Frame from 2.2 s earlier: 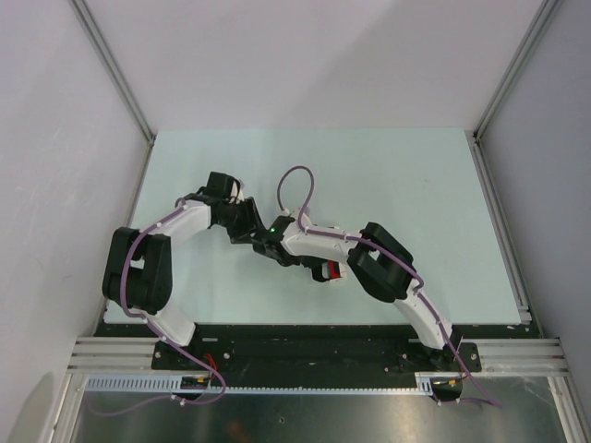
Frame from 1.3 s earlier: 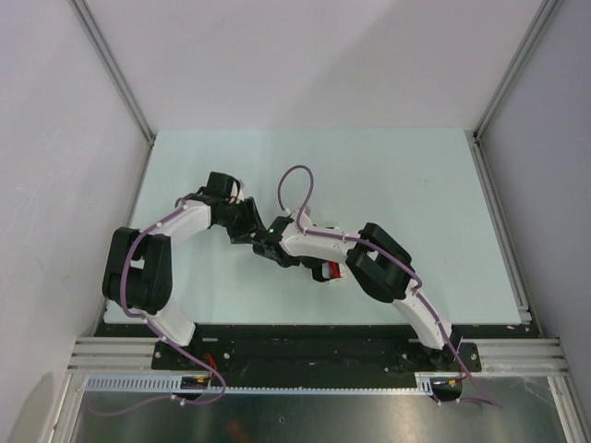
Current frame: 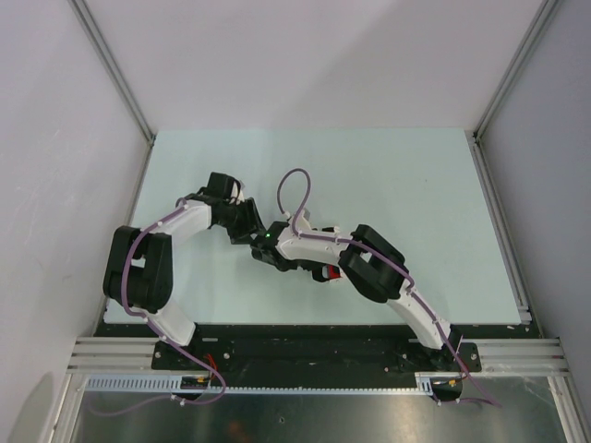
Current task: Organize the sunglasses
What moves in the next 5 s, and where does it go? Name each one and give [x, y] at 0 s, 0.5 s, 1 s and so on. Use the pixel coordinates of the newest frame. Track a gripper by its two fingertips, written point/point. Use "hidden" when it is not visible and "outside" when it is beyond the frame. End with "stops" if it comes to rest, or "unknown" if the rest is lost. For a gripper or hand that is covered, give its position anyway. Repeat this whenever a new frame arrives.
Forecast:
robot's left gripper: [254, 242]/[268, 235] [254, 242]/[268, 235] [254, 242]/[267, 236] [272, 251]/[284, 248] [294, 261]/[305, 259] [303, 263]/[314, 261] [320, 261]/[331, 260] [325, 264]/[336, 263] [325, 265]/[336, 263] [322, 264]/[336, 263] [310, 246]/[336, 244]
robot's right gripper: [331, 259]/[336, 257] [328, 260]/[337, 257] [322, 254]/[336, 251] [359, 253]/[372, 254] [371, 259]/[382, 261] [354, 260]/[364, 262] [348, 260]/[358, 261] [347, 260]/[356, 260] [352, 251]/[362, 251] [340, 251]/[350, 252] [346, 240]/[360, 241]

